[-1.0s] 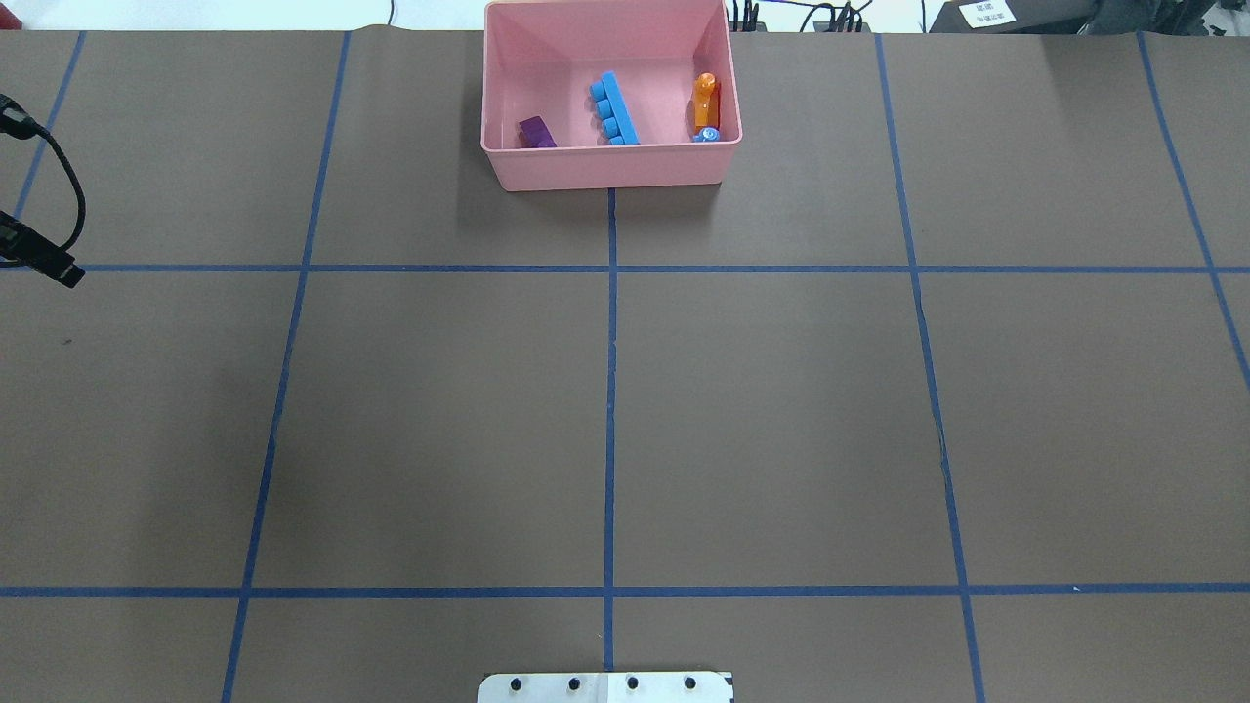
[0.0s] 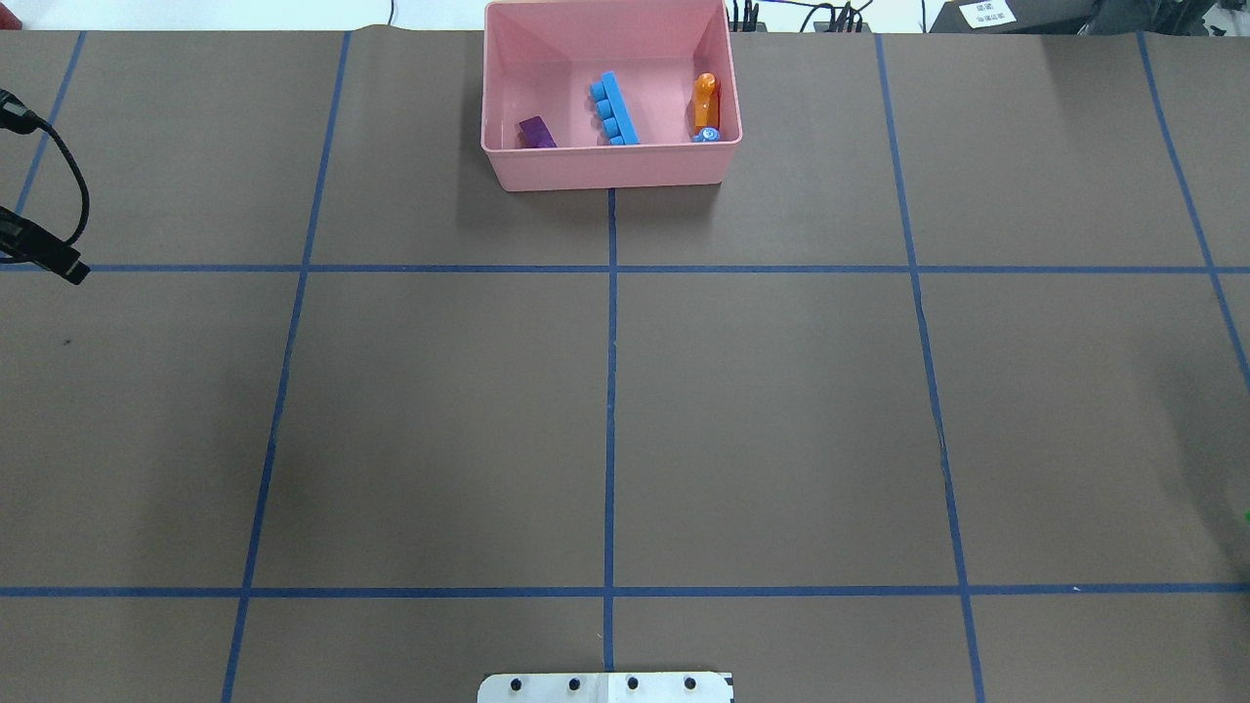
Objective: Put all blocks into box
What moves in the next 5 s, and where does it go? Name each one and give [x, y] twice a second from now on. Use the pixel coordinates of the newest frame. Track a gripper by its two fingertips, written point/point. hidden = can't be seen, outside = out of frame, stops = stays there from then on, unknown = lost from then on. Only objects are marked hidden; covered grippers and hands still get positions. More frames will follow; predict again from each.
green block: [1248, 516] [1181, 447] [1097, 368] [971, 252] [836, 185] [707, 116] hidden hidden hidden hidden [570, 137]
robot's left gripper: [17, 250]/[82, 281] [13, 259]/[79, 288] outside outside outside outside stops
robot's right gripper: outside [1142, 396]/[1160, 393] [1042, 301]/[1064, 302] [942, 219]/[968, 222] [813, 164]/[843, 166] [684, 81]/[714, 82] [624, 48]/[652, 49] [583, 64]/[609, 61] [560, 79]/[605, 71] [543, 79]/[612, 67] [545, 51]/[620, 42]

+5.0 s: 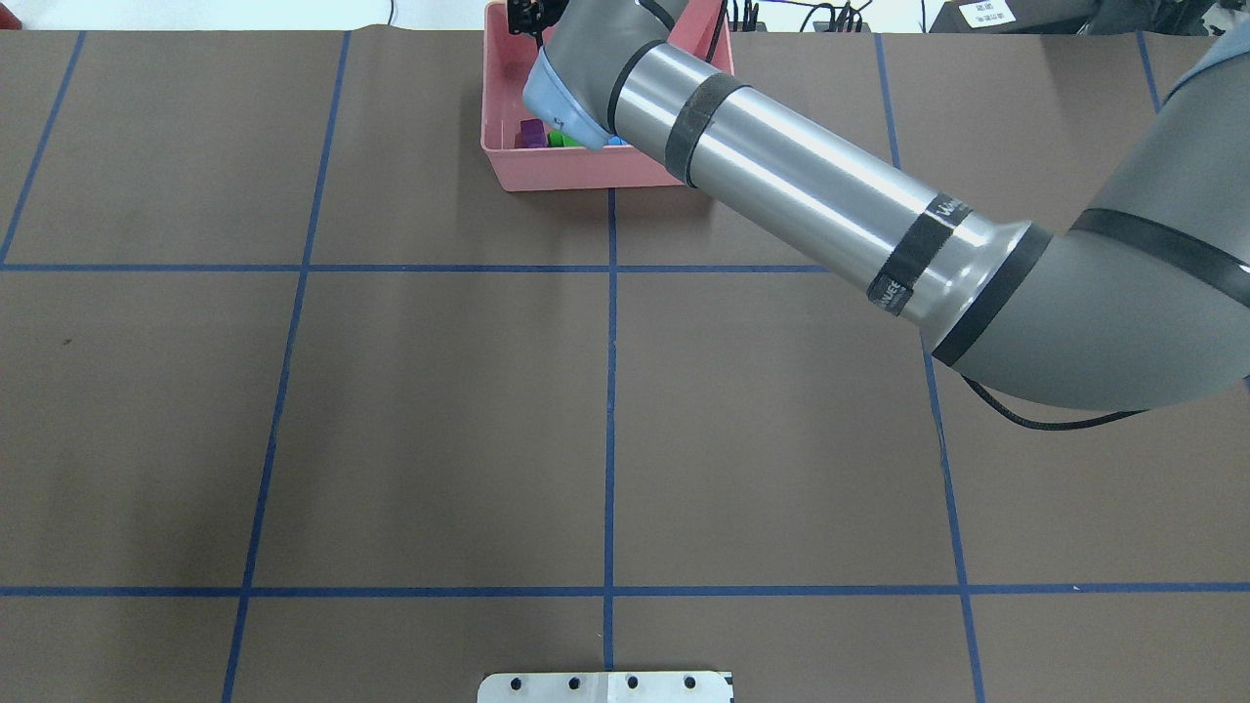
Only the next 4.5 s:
robot's right gripper: [546, 47]/[621, 38] outside outside outside [1072, 29]/outside outside outside outside outside outside

